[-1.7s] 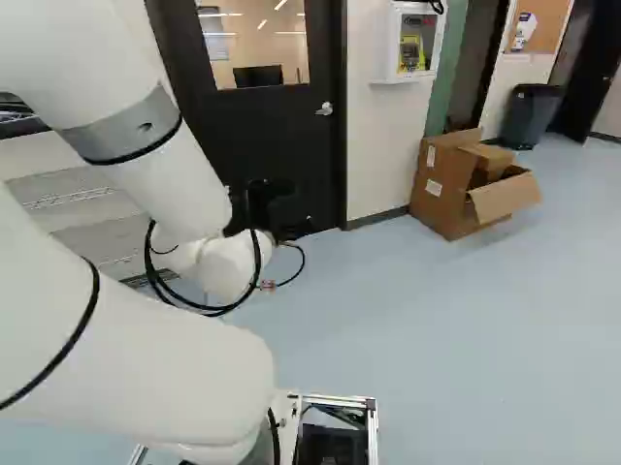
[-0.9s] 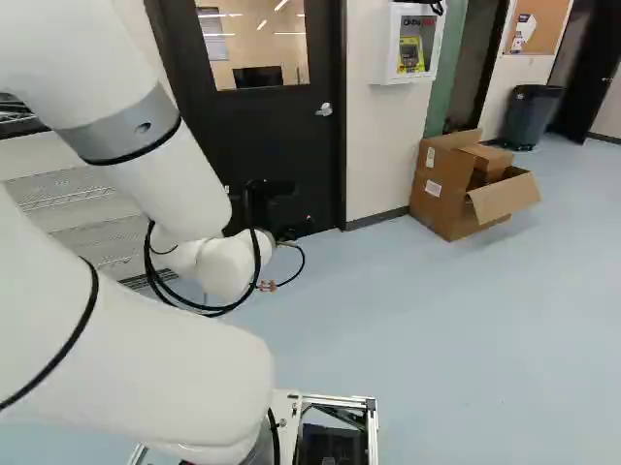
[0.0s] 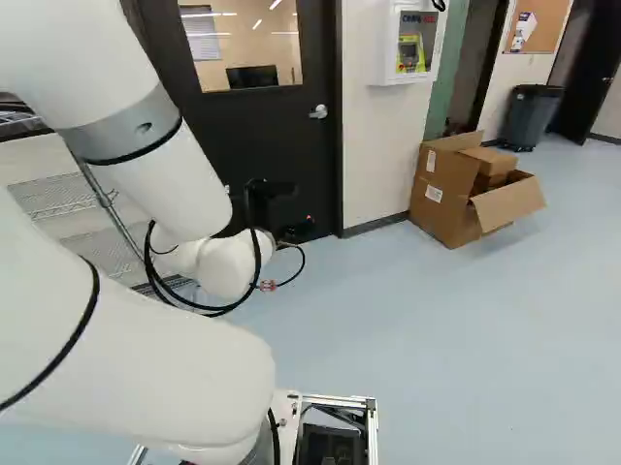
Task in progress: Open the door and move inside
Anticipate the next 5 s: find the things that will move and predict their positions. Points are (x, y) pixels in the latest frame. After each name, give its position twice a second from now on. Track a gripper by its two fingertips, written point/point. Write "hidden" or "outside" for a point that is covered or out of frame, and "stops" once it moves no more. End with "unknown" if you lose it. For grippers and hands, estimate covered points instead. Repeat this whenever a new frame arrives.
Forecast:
black door with window: (249, 118) (238, 122) (226, 126) (214, 130) (201, 135) (203, 139) (207, 143) stops
black robot gripper: (305, 219)/(312, 222) (305, 219)/(312, 222) (305, 219)/(312, 222) (305, 219)/(312, 222) (305, 219)/(312, 222) (305, 219)/(312, 222) (305, 219)/(312, 222) (305, 219)/(312, 222) (305, 215)/(312, 218) (305, 198)/(312, 201) (304, 179)/(312, 182)

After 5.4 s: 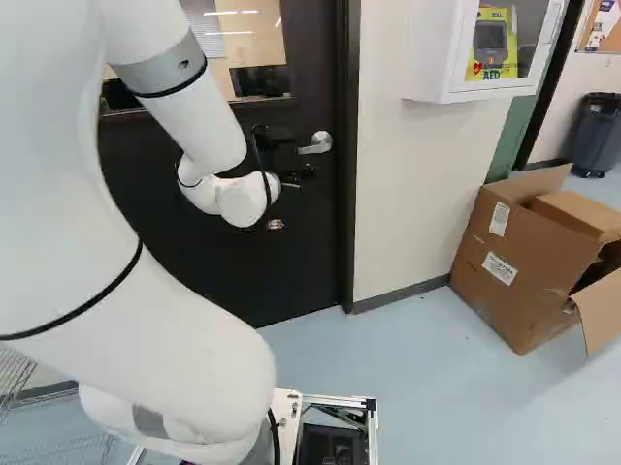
black robot gripper: (304, 167)/(311, 170) (303, 152)/(310, 155) (301, 140)/(309, 143) (299, 137)/(307, 139) (299, 146)/(307, 149) (300, 158)/(308, 161) (302, 165)/(310, 168) (307, 159)/(315, 162) (308, 148)/(316, 151) (310, 136)/(317, 139) (311, 131)/(319, 134)

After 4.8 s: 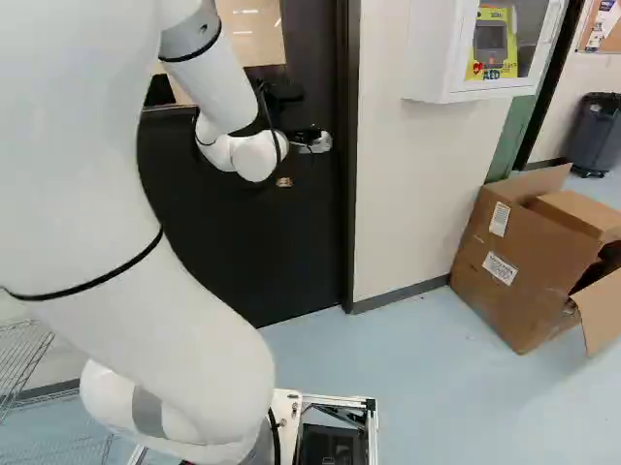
black robot gripper: (310, 129)/(318, 132) (311, 134)/(319, 137) (312, 142)/(319, 145) (313, 151)/(320, 154) (314, 162)/(321, 165) (315, 167)/(322, 170) (316, 172)/(323, 175) (314, 175)/(321, 178) (309, 172)/(316, 175) (303, 170)/(310, 173) (294, 167)/(301, 170)

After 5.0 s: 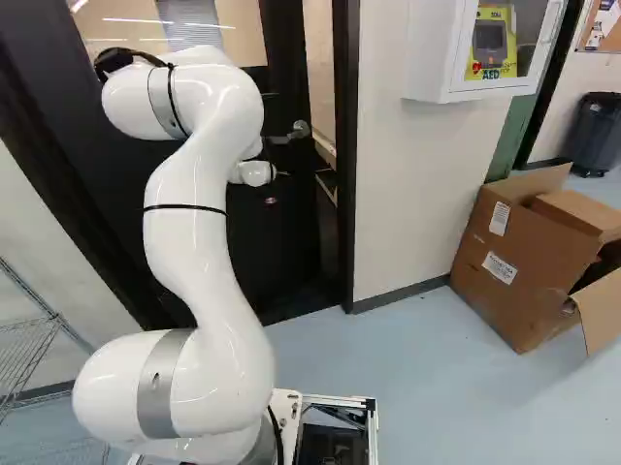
black robot gripper: (294, 167)/(301, 170) (283, 162)/(290, 165) (277, 161)/(284, 164) (275, 162)/(282, 165) (276, 164)/(283, 167) (280, 168)/(287, 171) (286, 172)/(293, 175) (296, 180)/(303, 183) (306, 188)/(314, 191) (317, 196)/(325, 199) (320, 198)/(328, 201)

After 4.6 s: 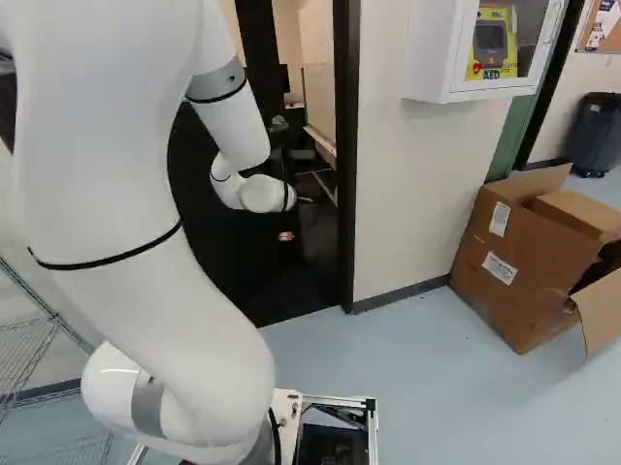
black door with window: (192, 135) (196, 135) (199, 135) (204, 135) (218, 136) (231, 138) (232, 141) (233, 145) (234, 148) stops

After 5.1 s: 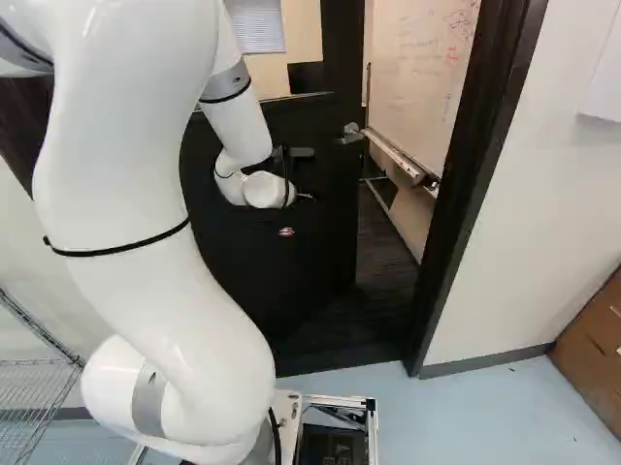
black door with window: (234, 150) (229, 148) (223, 146) (217, 144) (210, 143) (203, 141) (195, 140) (187, 139) (178, 138) (170, 138) (165, 138)
black robot gripper: (317, 195)/(325, 198) (310, 189)/(317, 192) (302, 183)/(309, 185) (294, 178)/(301, 181) (285, 176)/(292, 178) (277, 173)/(284, 176) (268, 170)/(275, 173) (258, 169)/(265, 172) (247, 170)/(254, 173) (238, 172)/(244, 175) (241, 171)/(248, 174)

